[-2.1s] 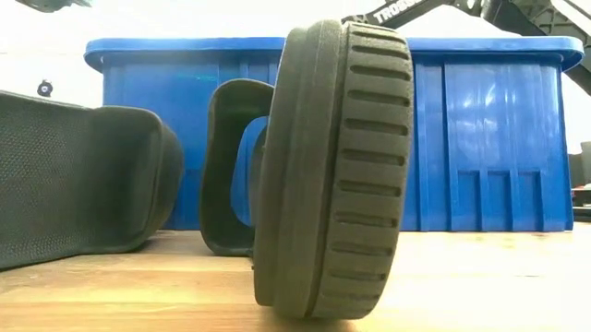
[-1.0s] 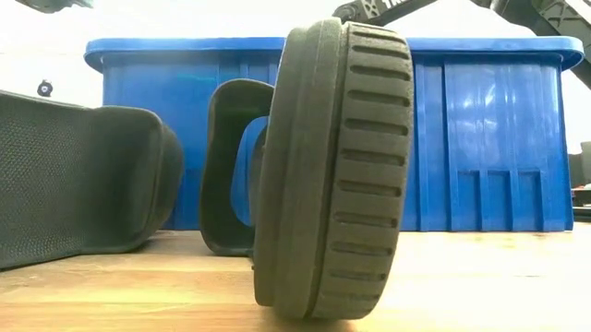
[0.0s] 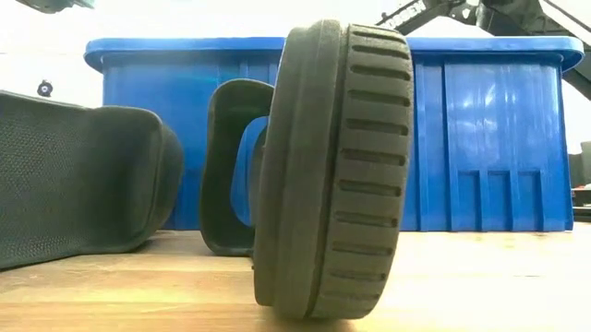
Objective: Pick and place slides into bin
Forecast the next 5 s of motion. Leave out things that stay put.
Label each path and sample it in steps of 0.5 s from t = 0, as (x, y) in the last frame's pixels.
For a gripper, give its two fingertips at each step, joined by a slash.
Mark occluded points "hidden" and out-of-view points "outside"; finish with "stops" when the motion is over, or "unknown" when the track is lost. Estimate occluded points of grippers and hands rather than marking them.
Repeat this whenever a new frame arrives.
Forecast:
black slide with ridged sole: (316, 170) (316, 170) (329, 167) (339, 165) (337, 165) (325, 166) stops
blue plastic bin: (335, 134) (335, 134) (347, 133) (356, 133) stops
left gripper: outside outside outside (96, 10)/(189, 1) (96, 10)/(191, 2) (97, 11)/(192, 3) (98, 11)/(192, 4) (101, 13)/(194, 9) (113, 22)/(199, 26) (108, 15)/(199, 18) (100, 5)/(195, 3)
right gripper: (314, 148)/(351, 148) (323, 152)/(360, 152) (341, 157)/(378, 157) (356, 162)/(392, 162) (355, 164)/(392, 164) (347, 156)/(384, 156) (322, 120)/(359, 120) outside outside outside outside

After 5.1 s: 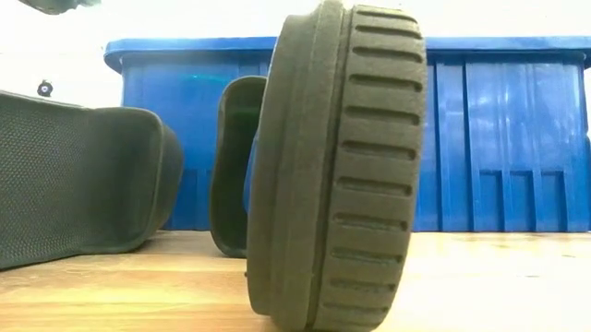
black slide with ridged sole: (323, 166) (324, 166) (325, 166) (325, 166) (325, 165) (323, 164) (322, 162) (294, 95) (266, 28) (307, 14) (334, 9)
left gripper: (98, 3)/(194, 0) (101, 6)/(195, 0) (103, 9)/(197, 0) (108, 15)/(199, 3) (112, 20)/(199, 7) (112, 20)/(198, 8) (113, 20)/(198, 9) (110, 18)/(195, 6) (108, 15)/(192, 4) (107, 12)/(189, 2) (105, 10)/(187, 2)
right gripper: outside outside outside outside (232, 33)/(293, 36) (245, 65)/(287, 69) (259, 97)/(282, 101) outside outside outside outside

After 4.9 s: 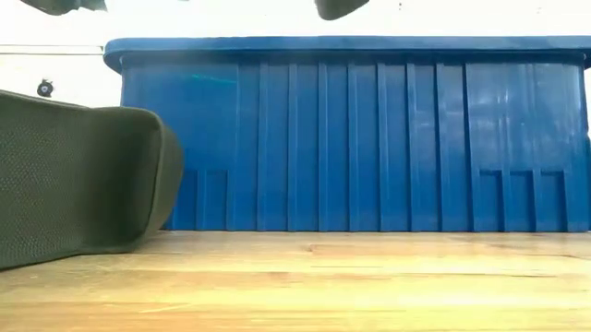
black slide with ridged sole: (340, 4) (312, 32) (307, 78) hidden hidden hidden hidden hidden hidden hidden hidden
left gripper: (106, 10)/(187, 1) (102, 10)/(191, 6) (99, 12)/(187, 16) (103, 17)/(189, 25) (107, 20)/(191, 33) (108, 21)/(192, 34) (109, 21)/(192, 36) stops
right gripper: outside (300, 23)/(323, 23) (294, 83)/(316, 83) (336, 98)/(361, 98) (372, 114)/(400, 114) (383, 133)/(416, 133) (389, 145)/(427, 145) (374, 134)/(416, 134) (360, 115)/(402, 115) (356, 111)/(398, 111) (341, 80)/(390, 81)

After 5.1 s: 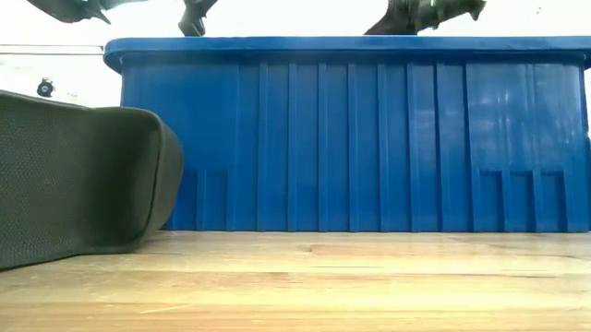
left gripper: (111, 24)/(195, 40) (132, 37)/(207, 44) outside outside outside outside outside outside outside (168, 29)/(178, 29) (130, 72)/(149, 71)
right gripper: (337, 72)/(388, 74) (390, 13)/(397, 5) (393, 18)/(402, 11) (397, 22)/(406, 18) (392, 22)/(402, 20) (395, 29)/(409, 28) (383, 61)/(413, 66) (394, 68)/(423, 71) (400, 74)/(430, 77) (406, 80)/(436, 82) (408, 81)/(438, 83)

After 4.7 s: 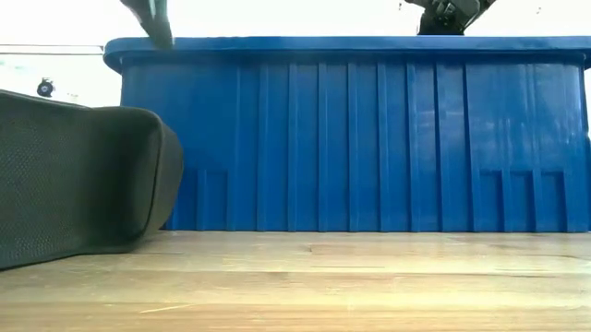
black slide with textured footbed: (76, 179) (76, 179) (76, 179) (74, 172) (76, 161) (82, 146) (126, 117) (211, 71) (341, 19) (369, 15) (341, 28)
left gripper: (161, 49)/(171, 49) (109, 88)/(134, 86) (127, 127)/(148, 120) (137, 140)/(153, 131) (158, 154)/(168, 142) (170, 154)/(180, 143) (194, 113)/(211, 104) (222, 61)/(246, 53) outside outside outside
right gripper: (408, 81)/(438, 83) (408, 81)/(438, 83) (408, 81)/(438, 83) (408, 81)/(438, 83) (408, 81)/(438, 83) (408, 81)/(438, 83) (408, 81)/(438, 83) (408, 81)/(438, 83) (408, 81)/(438, 83) (403, 66)/(439, 66) (395, 41)/(442, 39)

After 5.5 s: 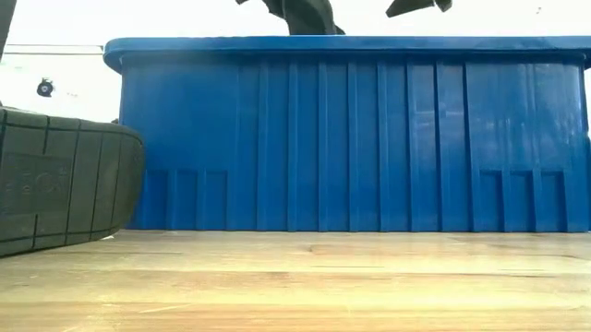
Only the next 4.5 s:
black slide with textured footbed: (312, 41) (297, 61) (283, 81) (268, 101) hidden hidden hidden hidden (263, 109) (280, 103)
left gripper: (301, 55)/(323, 51) (284, 75)/(309, 71) (267, 95)/(296, 91) (249, 115)/(282, 111) (226, 131)/(262, 126) (218, 134)/(259, 129) (215, 134)/(259, 129) (222, 128)/(266, 123) (231, 120)/(275, 115) (217, 78)/(277, 78)

